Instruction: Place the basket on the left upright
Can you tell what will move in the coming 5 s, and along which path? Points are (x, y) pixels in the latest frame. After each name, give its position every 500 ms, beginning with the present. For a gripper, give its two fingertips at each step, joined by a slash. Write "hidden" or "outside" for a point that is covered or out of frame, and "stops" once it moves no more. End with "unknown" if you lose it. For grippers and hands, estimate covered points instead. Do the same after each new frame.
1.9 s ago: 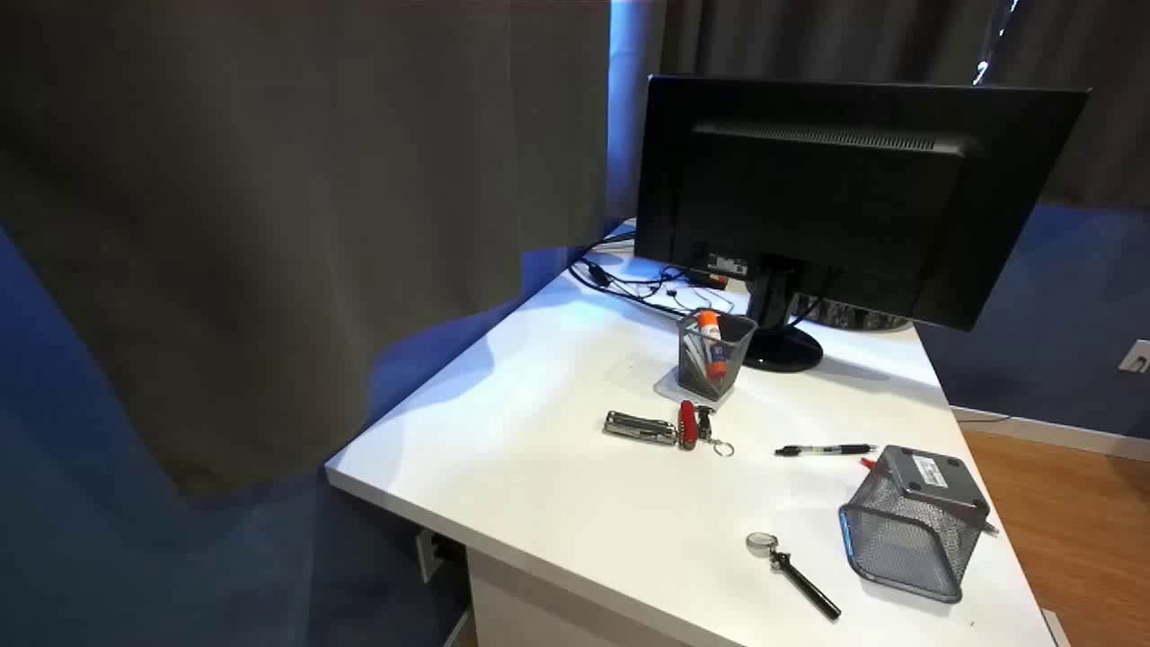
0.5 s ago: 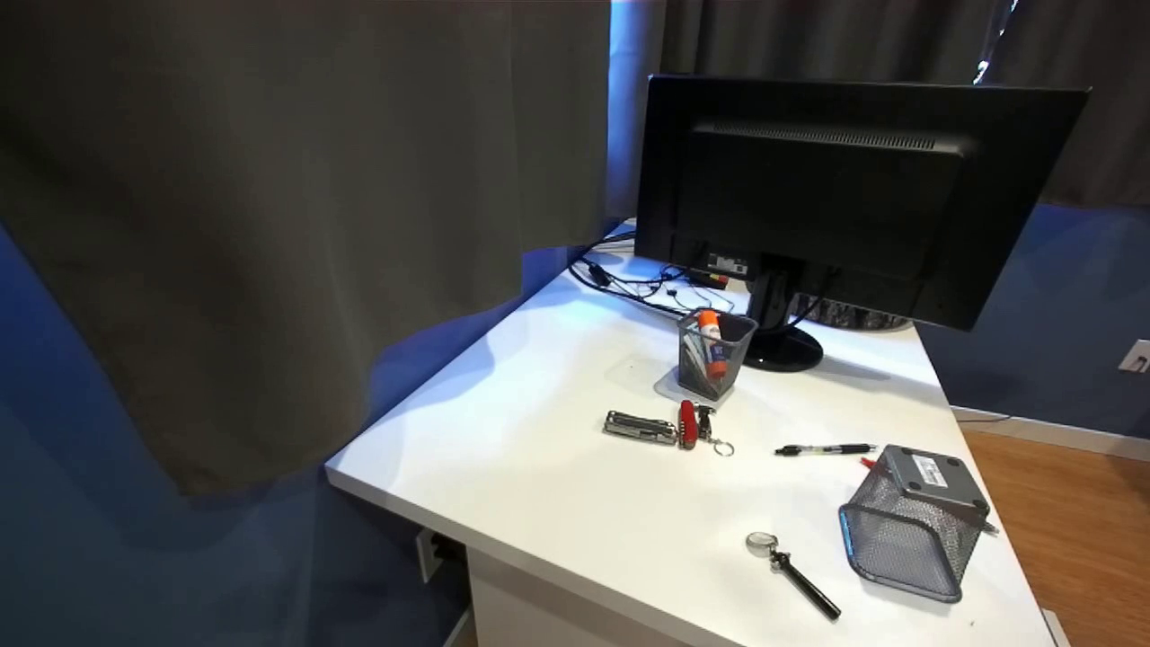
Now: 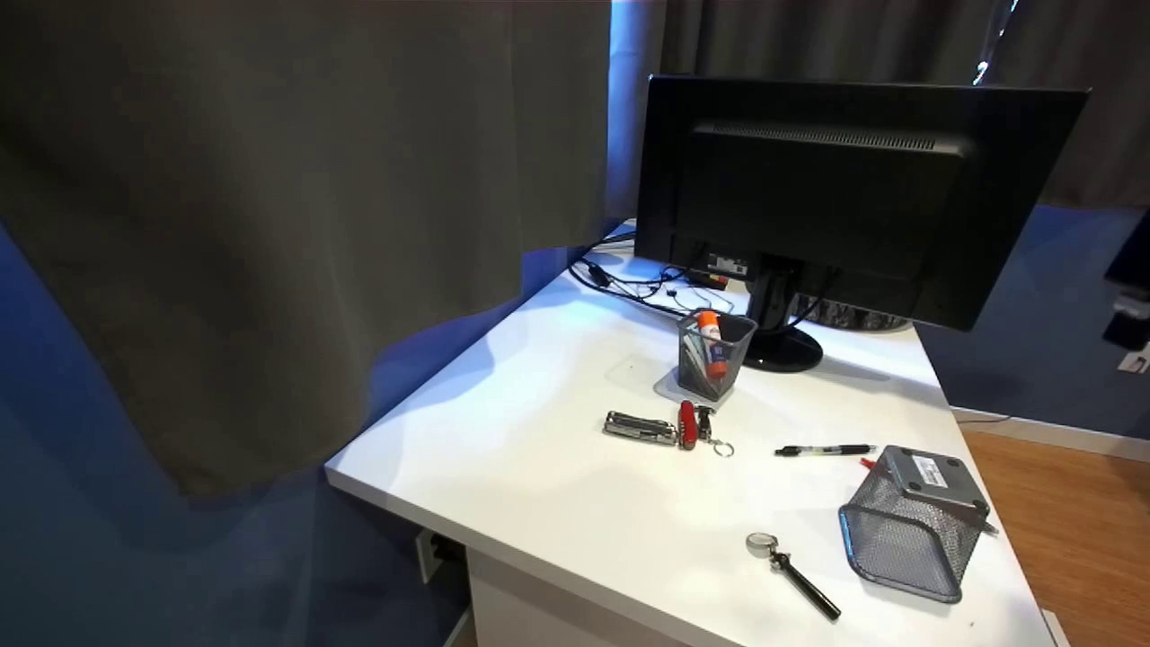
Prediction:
large gray mesh basket: (913, 521) (913, 521) (913, 521) (913, 521) (913, 521) (916, 522) (926, 528) (922, 513) (913, 480) (897, 473) (895, 468)
gripper: outside/(1133, 344) (1100, 393)/(993, 384) (1102, 395)/(994, 386) (1052, 421)/(952, 408) (980, 448)/(892, 430) (968, 473)/(885, 457) (980, 486)/(908, 474) (974, 473)/(897, 459) (970, 435)/(883, 428) (957, 437)/(870, 429) (951, 441)/(869, 431)

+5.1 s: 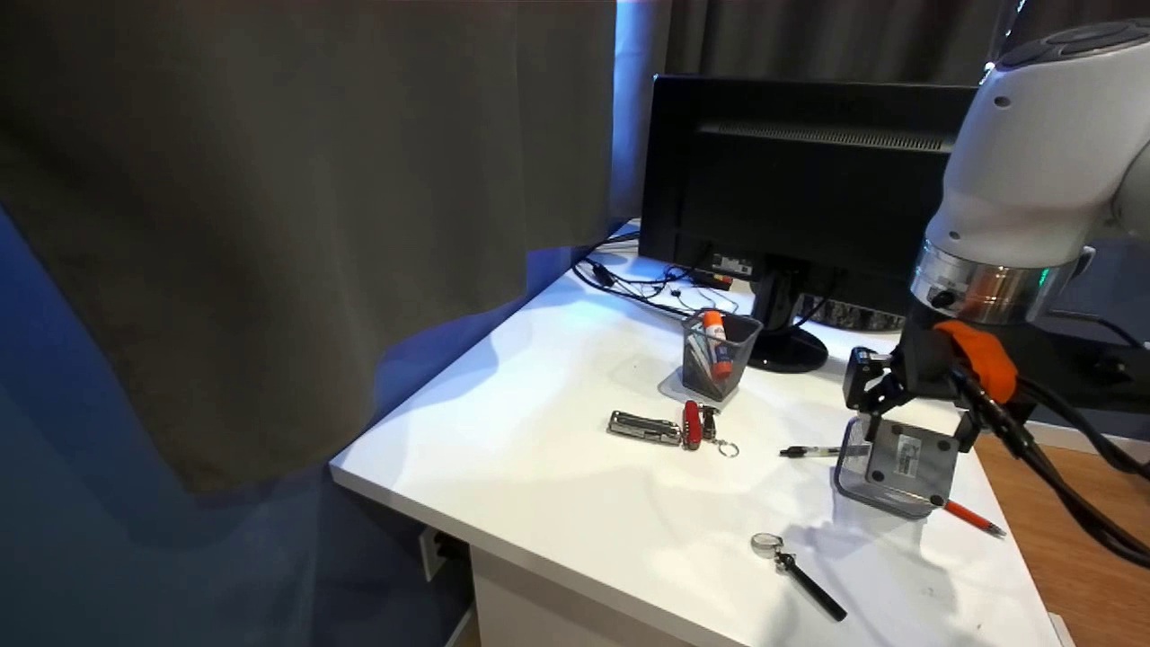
large gray mesh basket: (897, 467) (897, 536) (898, 543) (898, 543) (902, 546) (907, 550) (897, 550) (907, 525) (907, 494) (885, 449) (868, 451)
gripper: (954, 444)/(870, 434) (963, 449)/(862, 436) (992, 444)/(889, 424) (1024, 485)/(915, 456) (1028, 533)/(915, 492) (1007, 569)/(934, 539) (961, 544)/(951, 540) (957, 503)/(949, 500) (968, 461)/(961, 460) (926, 411)/(920, 410) (908, 411)/(903, 411)

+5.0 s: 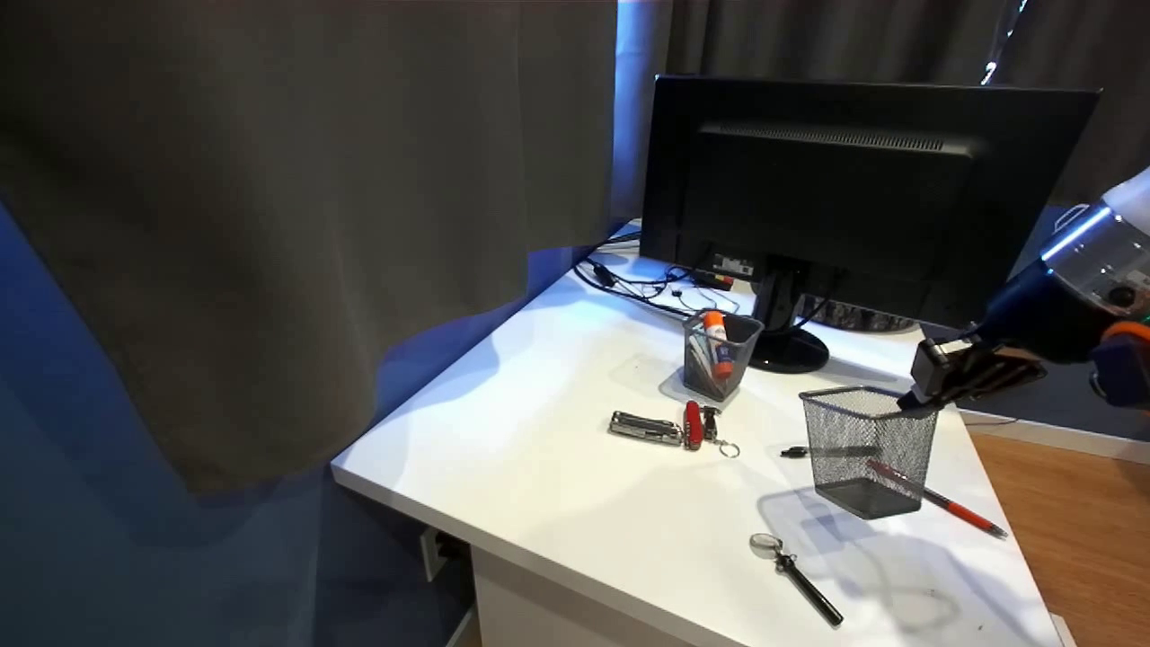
large gray mesh basket: (868, 451) (863, 487) (868, 494) (874, 499) stops
gripper: (908, 411)/(903, 411) (901, 442)/(894, 442) (917, 440)/(881, 442) (989, 411)/(926, 409) (1008, 397)/(937, 392) (1000, 425)/(944, 438) (970, 422)/(932, 444) (947, 437)/(913, 458) (927, 434)/(894, 456) (905, 459)/(882, 476) (893, 468)/(887, 473)

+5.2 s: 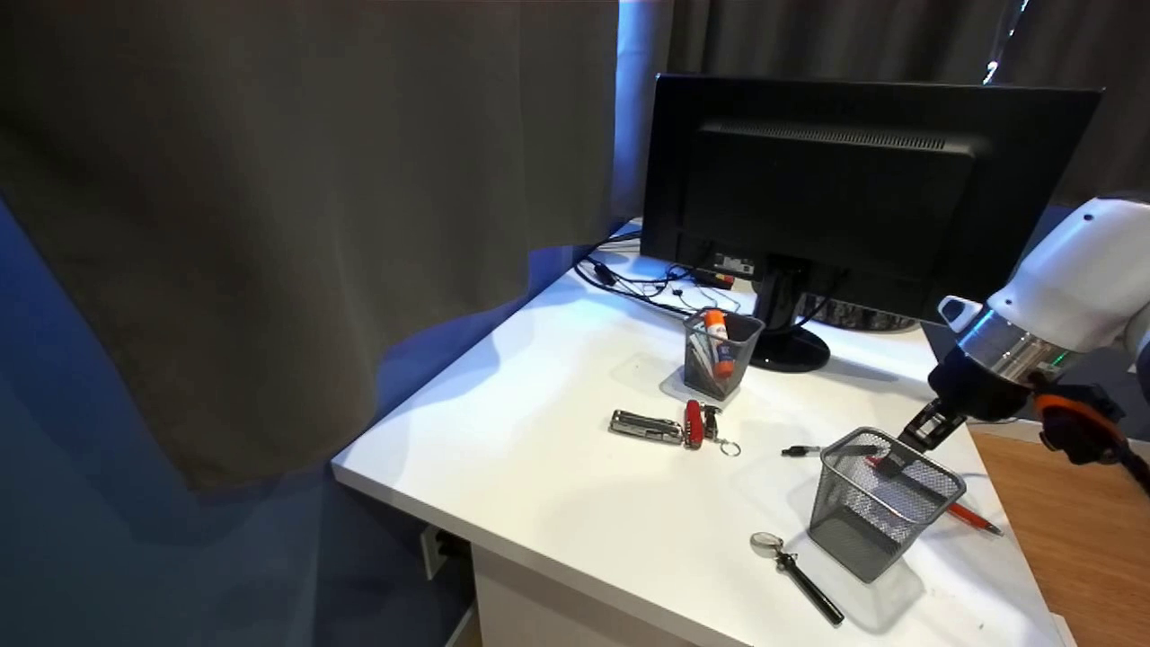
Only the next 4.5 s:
red pen: (933, 496) (948, 449) (961, 406) (938, 406) (908, 412) (879, 423) (861, 451) (868, 498) stops
gripper: (888, 469)/(883, 473) (888, 420)/(884, 423) (903, 373)/(901, 376) (893, 368)/(896, 372) (861, 359)/(864, 362) (834, 377)/(835, 381) (820, 400)/(821, 407) (827, 390)/(831, 413) (860, 366)/(859, 385) (909, 368)/(898, 384)

